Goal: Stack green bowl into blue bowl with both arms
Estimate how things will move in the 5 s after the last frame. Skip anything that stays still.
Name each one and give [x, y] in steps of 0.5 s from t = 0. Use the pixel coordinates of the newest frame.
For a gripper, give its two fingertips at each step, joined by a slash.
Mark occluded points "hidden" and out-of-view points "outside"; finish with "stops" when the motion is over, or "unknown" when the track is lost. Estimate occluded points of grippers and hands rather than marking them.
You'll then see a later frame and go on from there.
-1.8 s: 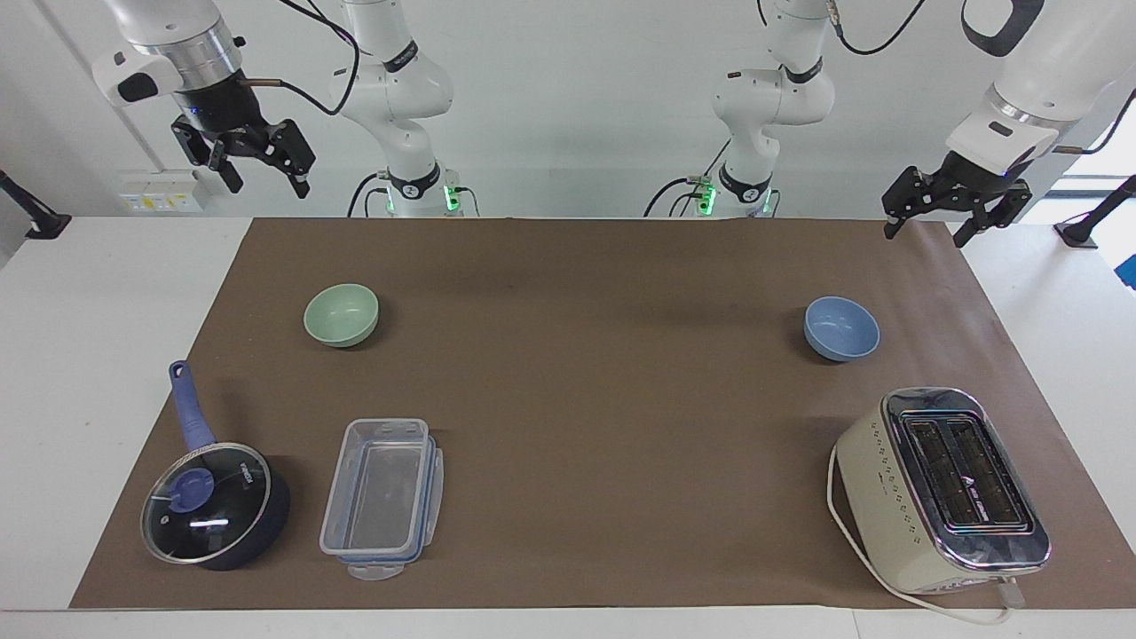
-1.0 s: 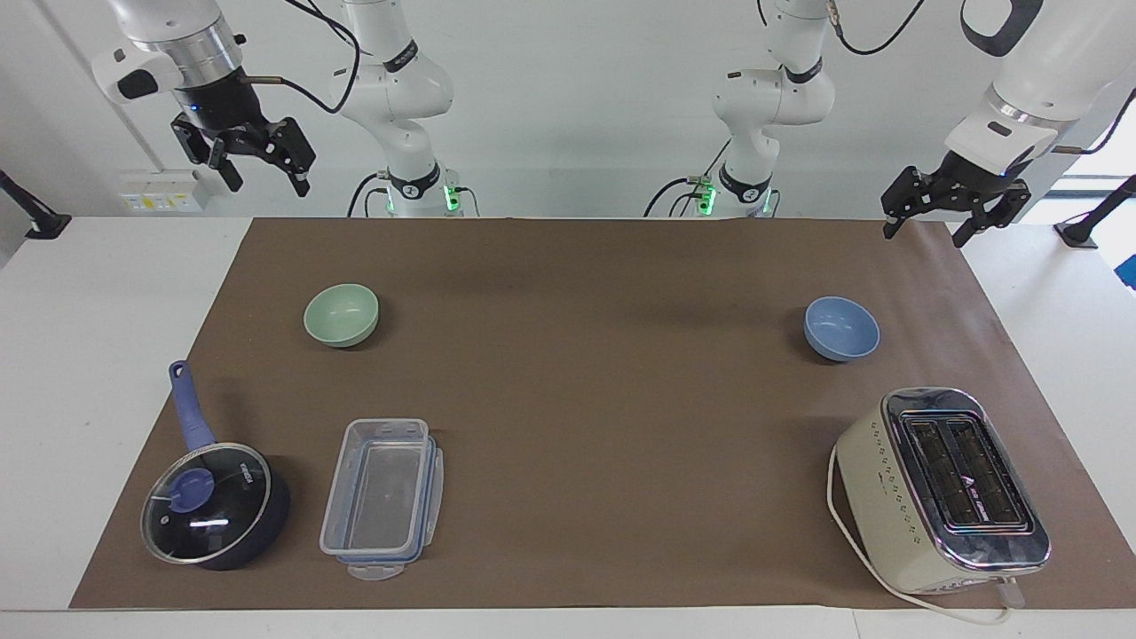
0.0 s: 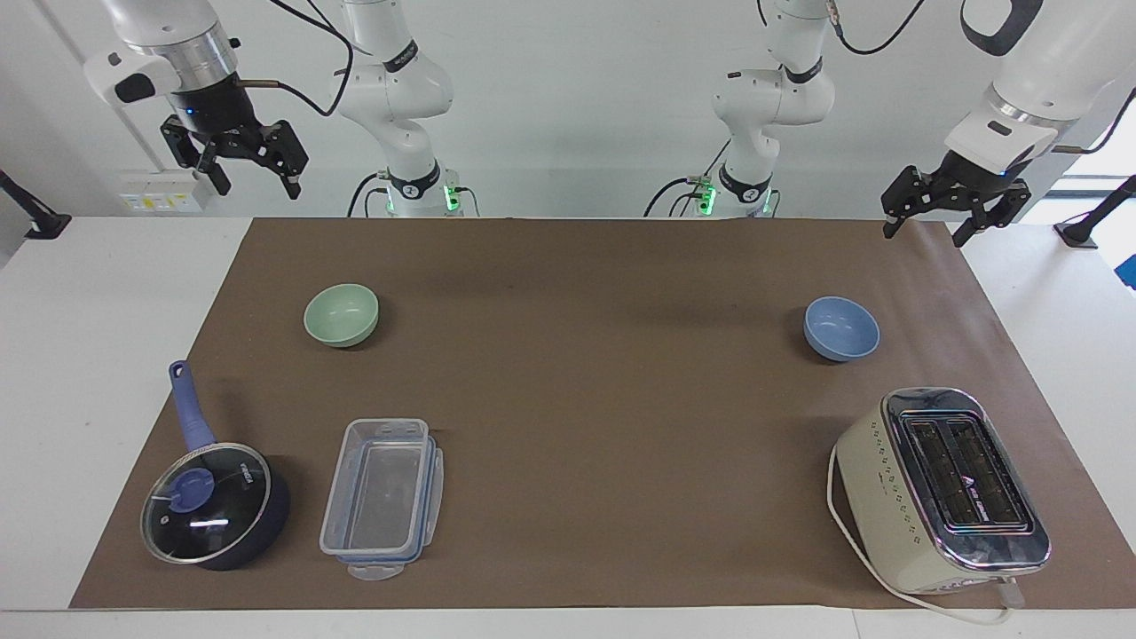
robot's left gripper: [893, 234]/[958, 241] [893, 234]/[958, 241] [893, 234]/[958, 241] [893, 234]/[958, 241] [893, 234]/[958, 241] [910, 247]/[975, 254] [916, 259]/[973, 273] [895, 283]/[945, 299] [867, 313]/[910, 326] [857, 329]/[885, 336] [866, 334]/[868, 334]

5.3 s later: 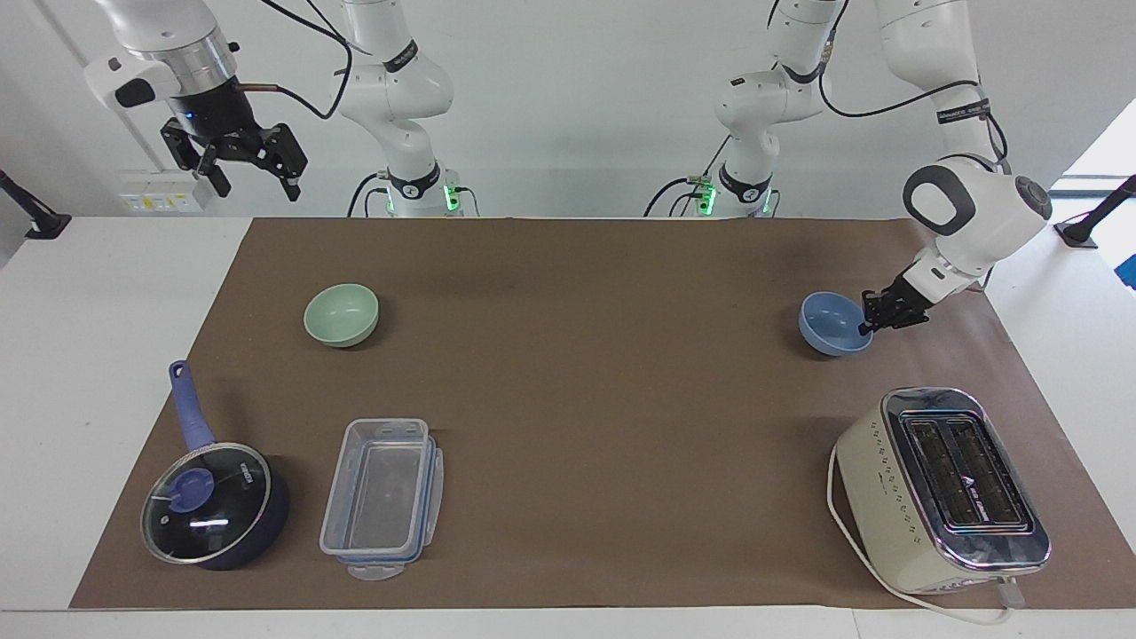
blue bowl: [836, 323] [814, 320] [719, 321] [623, 318] [596, 316] stops
green bowl: [341, 314] [341, 314] [341, 314] [341, 314] [341, 314] [341, 314] [341, 314] [341, 314] [339, 317] [335, 305] [331, 278]
robot's left gripper: [866, 334]/[867, 334] [842, 332]/[844, 332] [751, 332]/[753, 333] [650, 326]/[651, 326] [626, 320]/[630, 320] [616, 315]/[656, 320] [731, 292]/[782, 302] [859, 255]/[923, 266] [886, 234]/[953, 246] [894, 235]/[957, 247] [891, 225]/[953, 238]
robot's right gripper: [228, 192]/[293, 196] [228, 192]/[293, 196] [226, 193]/[290, 198] [224, 224]/[286, 226] [236, 273]/[293, 272] [262, 309]/[314, 306] [274, 322]/[322, 317] [287, 329]/[331, 323] [309, 329]/[315, 328] [295, 318]/[298, 318] [292, 287]/[294, 286]

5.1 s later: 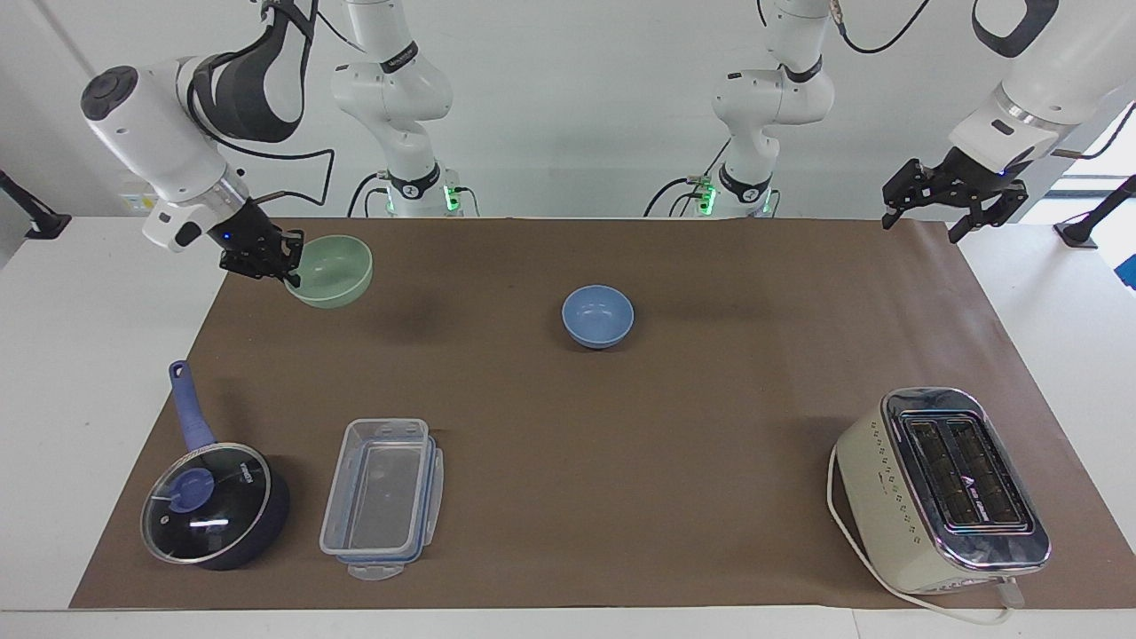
green bowl: [330, 272] [378, 268] [446, 269] [543, 275] [594, 288] [598, 293] [602, 296] [602, 300] stops
robot's right gripper: [300, 283]/[303, 282] [374, 280]/[377, 280] [465, 277]/[468, 277] [543, 284]/[546, 284] [557, 296]/[560, 296] [560, 299]/[563, 299] [569, 304]/[571, 304] [567, 304]/[570, 304] [568, 310]/[571, 310] stops

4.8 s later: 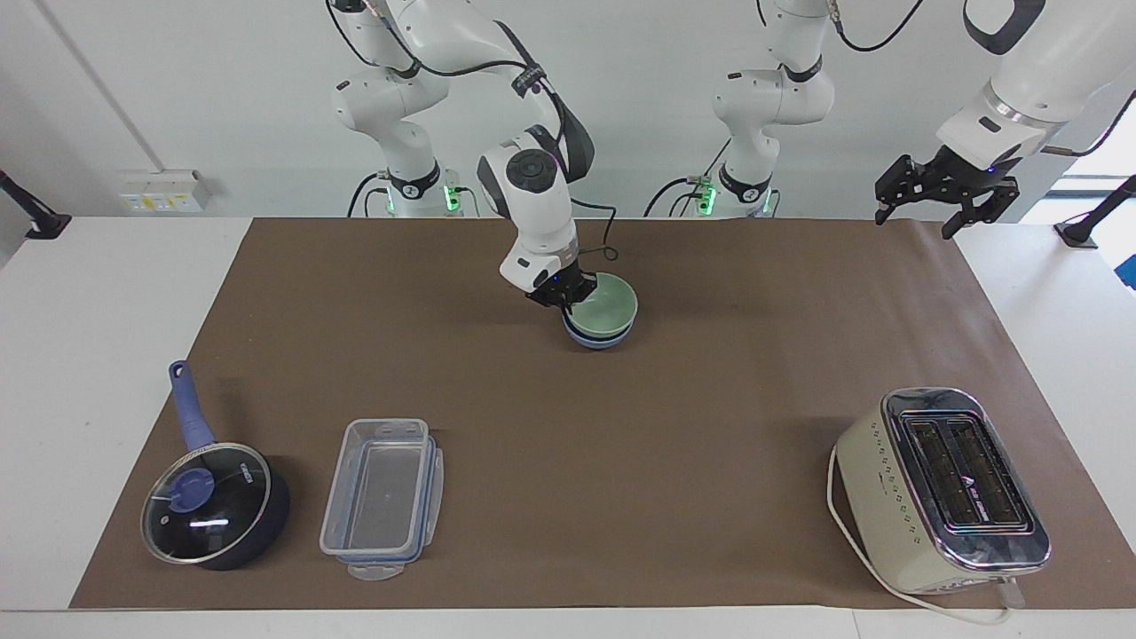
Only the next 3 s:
robot's right gripper: [565, 314]/[569, 313] [550, 317]/[582, 312] [489, 316]/[539, 313] [397, 286]/[449, 292] [311, 250]/[367, 257] [261, 204]/[325, 210] [251, 194]/[314, 200]

